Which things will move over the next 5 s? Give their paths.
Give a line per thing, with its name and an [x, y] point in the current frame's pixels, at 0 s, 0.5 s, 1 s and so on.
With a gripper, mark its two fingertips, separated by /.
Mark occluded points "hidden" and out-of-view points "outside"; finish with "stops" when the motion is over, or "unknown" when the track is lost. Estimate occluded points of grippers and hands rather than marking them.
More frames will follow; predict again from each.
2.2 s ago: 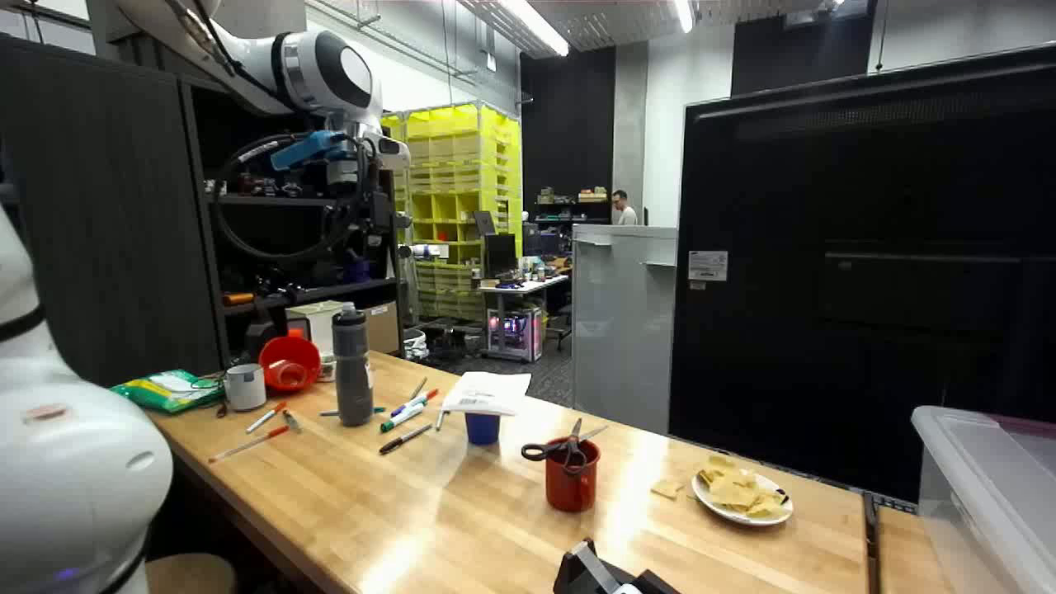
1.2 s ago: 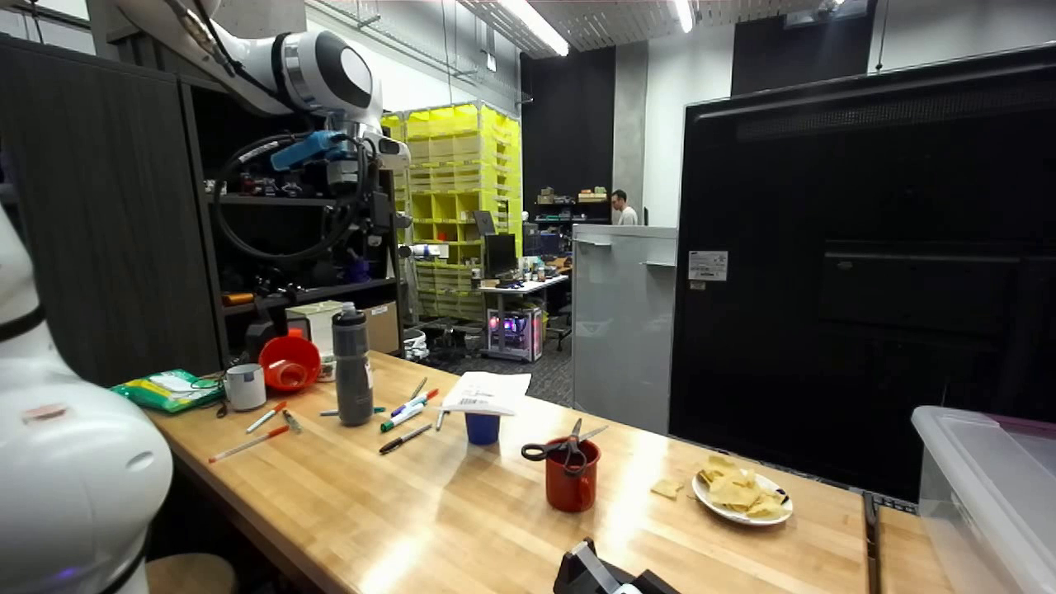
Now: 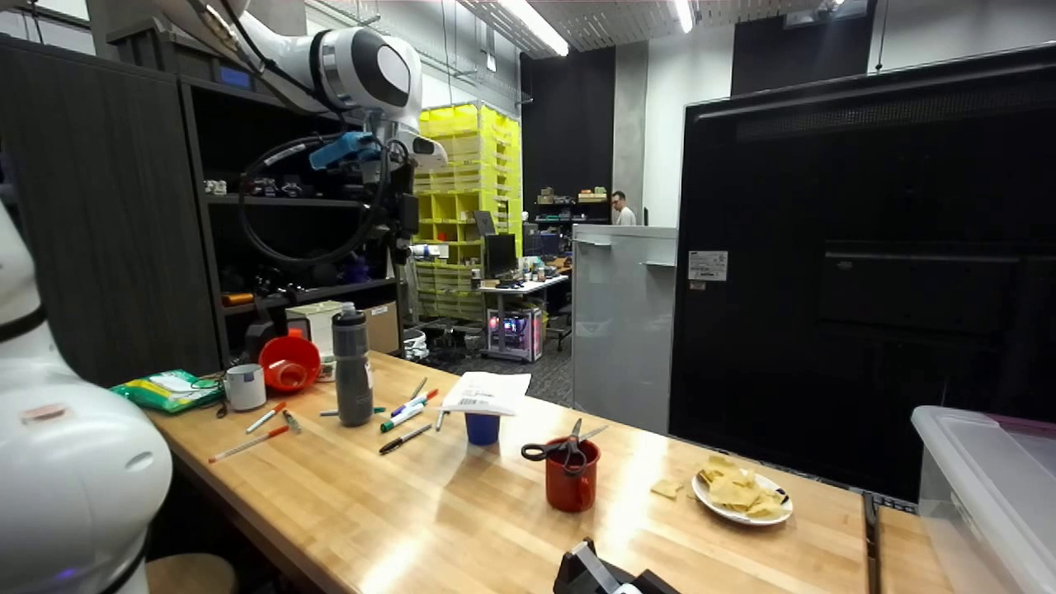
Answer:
gripper: [399, 267]/[373, 268] [409, 285]/[395, 283] [420, 295]/[404, 292] [459, 307]/[428, 312] [493, 340]/[457, 340] [521, 364]/[474, 363] [545, 362]/[494, 364] [561, 361]/[514, 360] [562, 387]/[518, 379] [571, 422]/[526, 409] [590, 426]/[539, 416]

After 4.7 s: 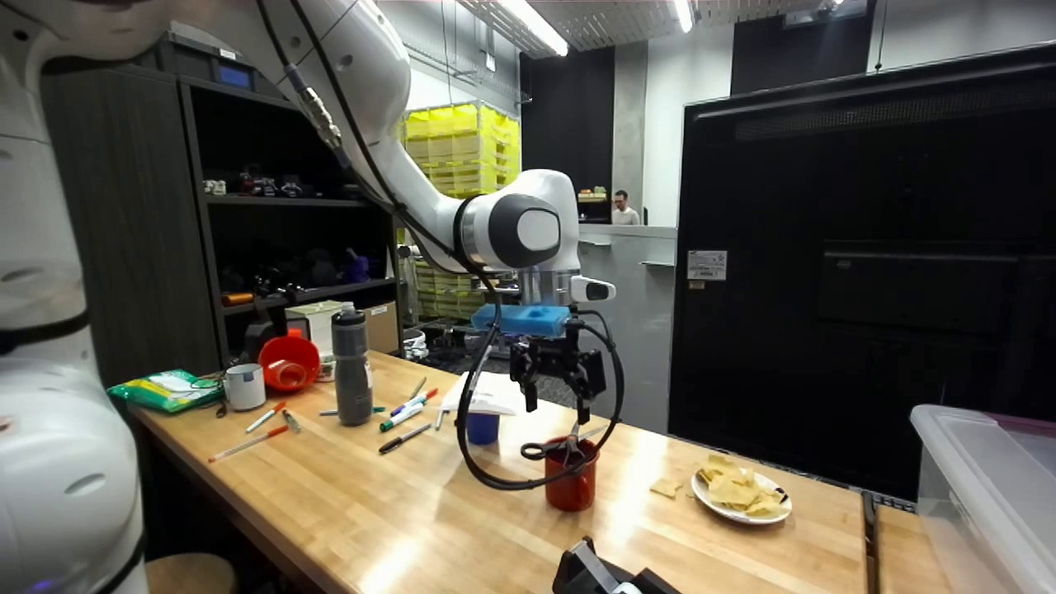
gripper: [582, 425]/[534, 413] [588, 423]/[536, 415] [587, 426]/[531, 421] [574, 428]/[519, 423] [561, 410]/[514, 406] [565, 438]/[521, 430] [559, 463]/[515, 452] [570, 472]/[524, 458] [580, 472]/[534, 459] [567, 442]/[524, 431] [550, 419]/[509, 411]

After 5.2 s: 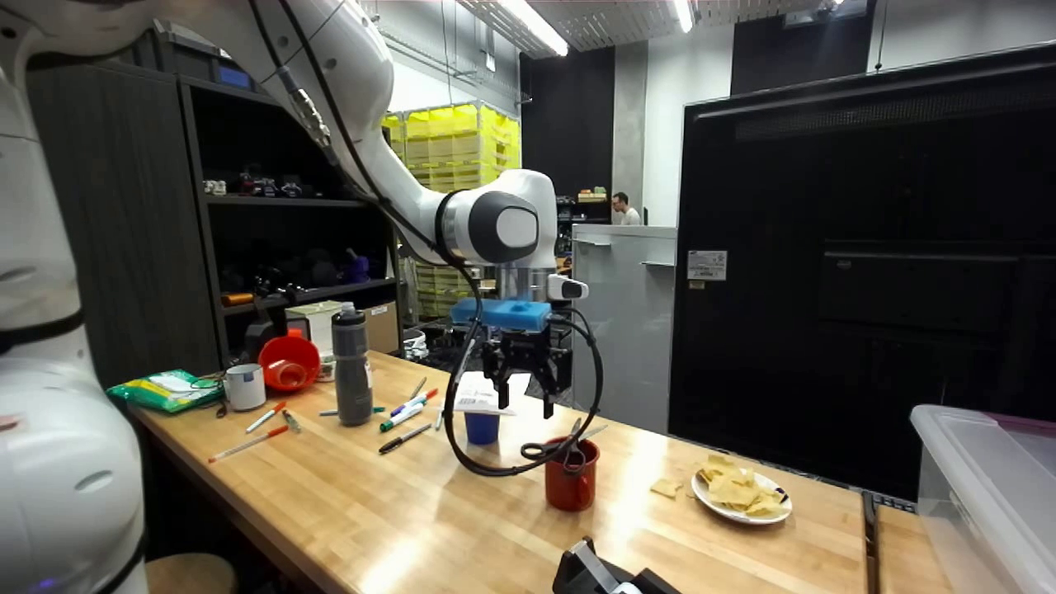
gripper: [547, 419]/[506, 410] [543, 421]/[501, 412] [538, 432]/[496, 421] [539, 433]/[493, 419] [539, 433]/[492, 418] [539, 433]/[492, 418] [550, 439]/[501, 427] [571, 445]/[518, 440] [580, 446]/[526, 440] [582, 456]/[530, 447] [585, 457]/[533, 447]

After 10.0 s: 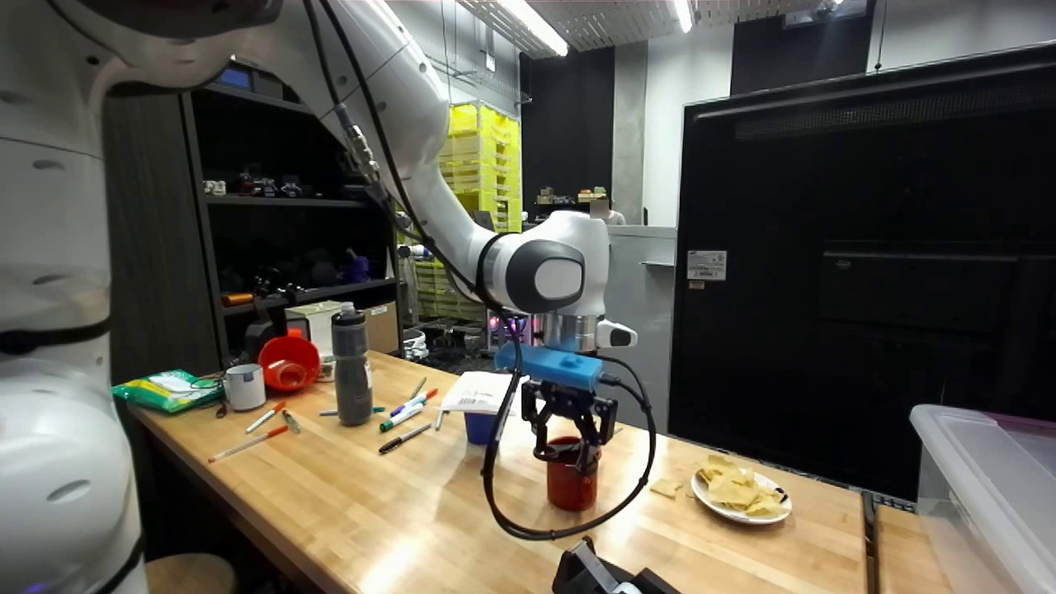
gripper: [585, 468]/[542, 453] [585, 464]/[543, 450] [589, 467]/[547, 452] [591, 469]/[549, 455] [591, 469]/[550, 454] [590, 473]/[549, 458] [583, 469]/[558, 460] [579, 466]/[566, 461] [583, 459]/[569, 455] [578, 449]/[563, 445] [583, 452]/[563, 448]

